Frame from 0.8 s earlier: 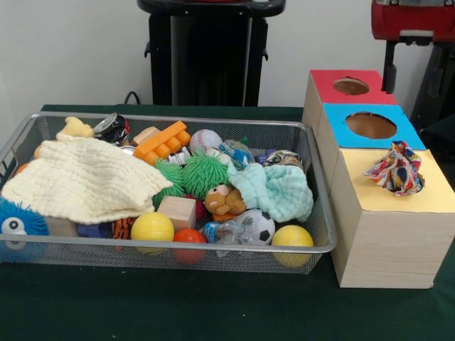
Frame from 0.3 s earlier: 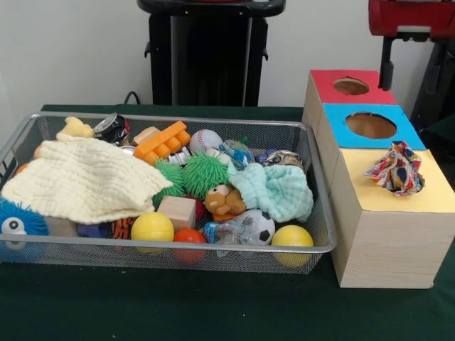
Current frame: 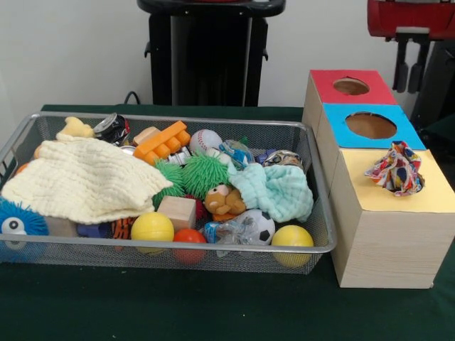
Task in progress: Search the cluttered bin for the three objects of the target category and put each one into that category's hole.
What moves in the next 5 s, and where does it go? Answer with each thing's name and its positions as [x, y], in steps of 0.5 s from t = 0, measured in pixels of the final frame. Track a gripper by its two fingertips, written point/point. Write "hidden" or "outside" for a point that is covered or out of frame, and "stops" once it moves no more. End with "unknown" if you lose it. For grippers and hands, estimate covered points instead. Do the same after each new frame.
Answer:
multicolored patterned cloth: [397, 170] [397, 170] [397, 170] [397, 171] [401, 174] [418, 177] [427, 178] [411, 179] [404, 181] [404, 183] [403, 187]
gripper: [414, 90]/[390, 88] [399, 94]/[399, 94] [381, 134]/[381, 134] [368, 168]/[368, 168] [375, 171]/[375, 171] [398, 167]/[398, 167] [411, 167]/[411, 167] [395, 177]/[395, 177] [382, 183]/[382, 183] [379, 197]/[379, 197] [374, 215]/[374, 215]

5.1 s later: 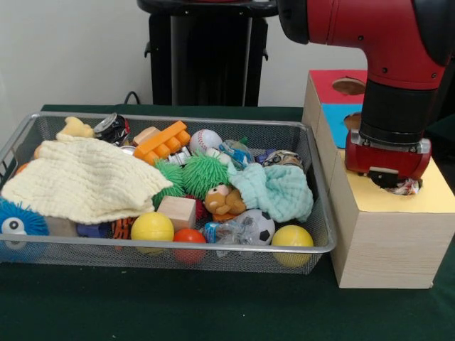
gripper: [373, 216]/[373, 216] [373, 216]/[373, 216] [377, 200]/[377, 200] [390, 148]/[390, 148] [390, 133]/[390, 133] [385, 138]/[385, 138] [385, 180]/[385, 180] [396, 190]/[396, 190] [398, 191]/[398, 191] [399, 172]/[399, 172] [394, 135]/[394, 135]

